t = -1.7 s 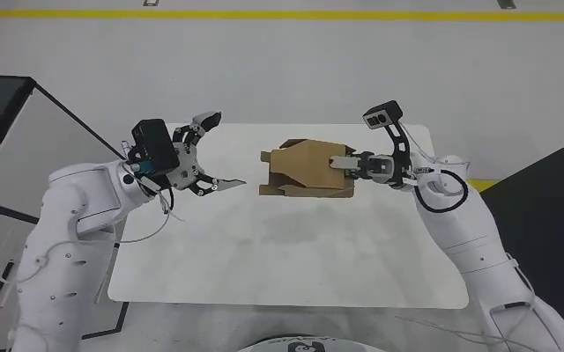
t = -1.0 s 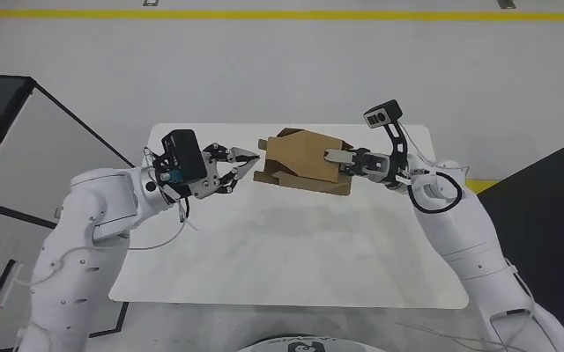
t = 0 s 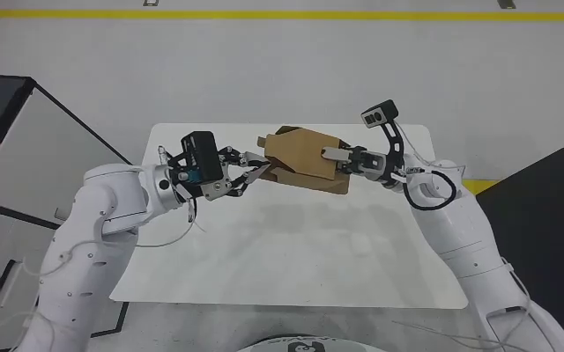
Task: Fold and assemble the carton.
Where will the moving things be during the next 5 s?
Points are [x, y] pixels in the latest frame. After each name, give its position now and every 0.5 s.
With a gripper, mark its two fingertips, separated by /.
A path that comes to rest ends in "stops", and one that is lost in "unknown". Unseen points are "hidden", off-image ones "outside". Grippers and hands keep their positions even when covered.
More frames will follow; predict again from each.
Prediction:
brown cardboard carton: [305, 160] [304, 159] [303, 159] [303, 160] [305, 161] [310, 163] [312, 167] [310, 174] [307, 179] stops
robot's left gripper: [272, 162]/[272, 163] [277, 173]/[278, 174] [289, 186]/[289, 186] [294, 184]/[294, 185] [285, 176]/[285, 176] [279, 169]/[279, 170] [281, 169]/[281, 170] [283, 170]/[283, 171] [286, 171]/[286, 172] [294, 177]/[294, 178] [277, 165]/[277, 166]
robot's right gripper: [319, 154]/[318, 154] [318, 151]/[318, 151] [315, 151]/[315, 151] [313, 153]/[313, 154] [321, 151]/[321, 151] [326, 157]/[326, 157] [326, 163]/[325, 163] [318, 166]/[318, 166] [312, 171]/[312, 171] [309, 174]/[309, 174] [320, 167]/[320, 167]

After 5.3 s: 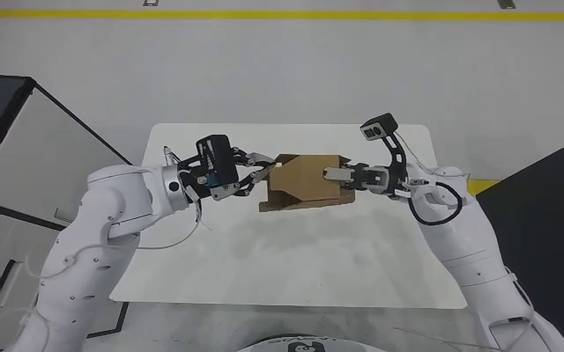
brown cardboard carton: [308, 182] [305, 191] [302, 198] [301, 201] [302, 198] [306, 184] [304, 193] [301, 200] [302, 195] [306, 185] [313, 180]
robot's left gripper: [277, 162]/[277, 163] [276, 160]/[276, 161] [279, 163]/[279, 163] [276, 158]/[276, 159] [272, 155]/[272, 155] [274, 164]/[275, 164] [278, 163]/[278, 164] [278, 165]/[278, 166] [282, 168]/[282, 168] [259, 154]/[259, 155] [271, 169]/[271, 170]
robot's right gripper: [321, 175]/[320, 175] [320, 189]/[320, 189] [318, 198]/[317, 198] [316, 197]/[315, 197] [316, 194]/[315, 194] [321, 179]/[320, 179] [318, 193]/[318, 193] [313, 202]/[313, 202] [312, 204]/[312, 204] [325, 185]/[324, 185] [333, 179]/[332, 180]

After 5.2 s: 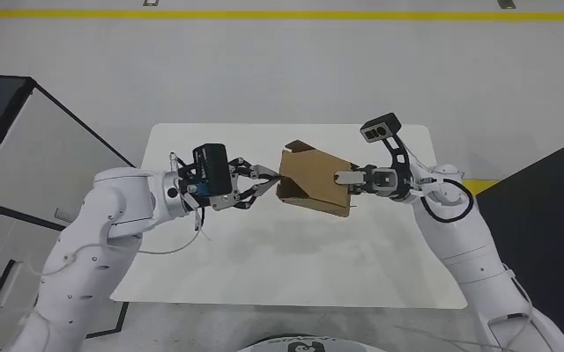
brown cardboard carton: [316, 180] [314, 180] [315, 179] [316, 176] [315, 177] [314, 180] [318, 175] [316, 179] [313, 186] [318, 180] [323, 160]
robot's left gripper: [282, 176]/[282, 177] [293, 182]/[293, 183] [291, 178]/[291, 178] [282, 172]/[282, 173] [297, 186]/[297, 187] [303, 190]/[303, 190] [291, 178]/[291, 179] [286, 179]/[286, 179] [305, 197]/[306, 198] [292, 177]/[292, 178] [284, 176]/[284, 177]
robot's right gripper: [331, 180]/[330, 180] [327, 179]/[327, 179] [327, 178]/[326, 178] [333, 172]/[333, 172] [328, 177]/[328, 177] [324, 180]/[324, 180] [332, 175]/[331, 176] [332, 176]/[332, 176] [326, 185]/[325, 185] [331, 180]/[330, 180] [336, 157]/[336, 157]

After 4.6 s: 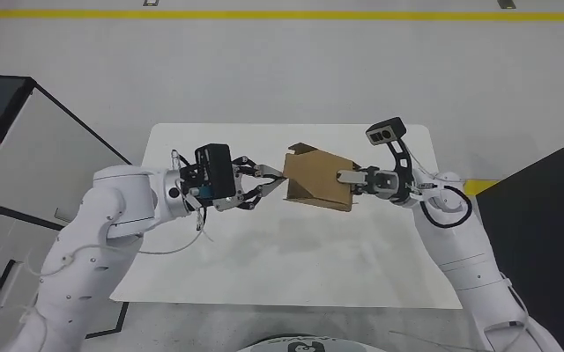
brown cardboard carton: [320, 178] [323, 156] [319, 166] [315, 173] [314, 174] [313, 176] [313, 179] [314, 181] [315, 187] [314, 189] [315, 192]
robot's left gripper: [288, 176]/[288, 176] [287, 180]/[287, 181] [292, 179]/[292, 180] [294, 184]/[295, 185] [297, 185]/[297, 186] [298, 187]/[298, 188] [294, 183]/[294, 183] [292, 178]/[292, 179] [289, 178]/[289, 179] [289, 177]/[289, 178] [273, 160]/[273, 161]
robot's right gripper: [333, 178]/[332, 178] [335, 153]/[335, 154] [330, 167]/[329, 167] [327, 175]/[326, 175] [326, 175]/[325, 176] [324, 176]/[323, 176] [325, 176]/[324, 176] [326, 175]/[325, 175] [318, 184]/[318, 184] [316, 187]/[315, 187] [324, 186]/[323, 187]

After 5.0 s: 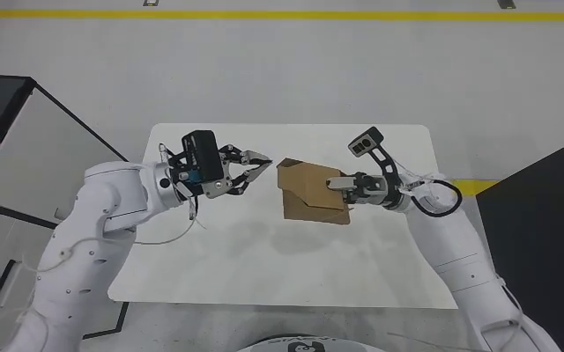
robot's left gripper: [273, 160]/[273, 161] [272, 160]/[272, 161] [289, 172]/[290, 173] [292, 174]/[292, 175] [294, 176]/[294, 177] [295, 174]/[295, 175] [300, 178]/[300, 178] [293, 169]/[294, 170] [298, 173]/[298, 174] [302, 178]/[302, 179] [304, 182]/[304, 183]
robot's right gripper: [324, 186]/[323, 187] [329, 192]/[328, 193] [326, 194]/[326, 195] [328, 189]/[327, 189] [326, 185]/[325, 186] [323, 181]/[323, 182] [322, 179]/[321, 180] [325, 174]/[324, 175] [324, 174]/[323, 175] [322, 177]/[322, 178] [319, 184]/[319, 185]

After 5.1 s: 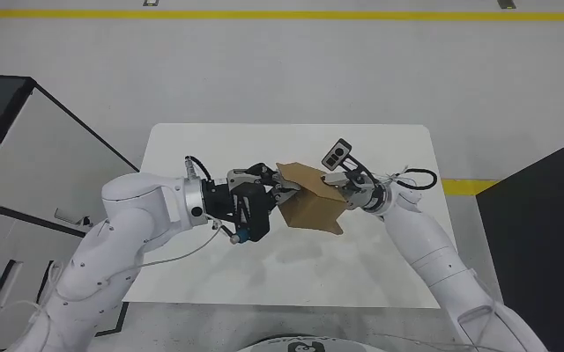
robot's left gripper: [303, 181]/[303, 182] [301, 181]/[301, 182] [292, 168]/[293, 169] [305, 183]/[305, 183] [310, 185]/[310, 186] [311, 192]/[311, 193] [307, 191]/[307, 191] [311, 195]/[311, 196] stops
robot's right gripper: [319, 184]/[319, 185] [323, 182]/[322, 183] [325, 179]/[324, 180] [325, 177]/[325, 178] [326, 181]/[325, 182] [324, 188]/[323, 189] [329, 188]/[328, 189] stops

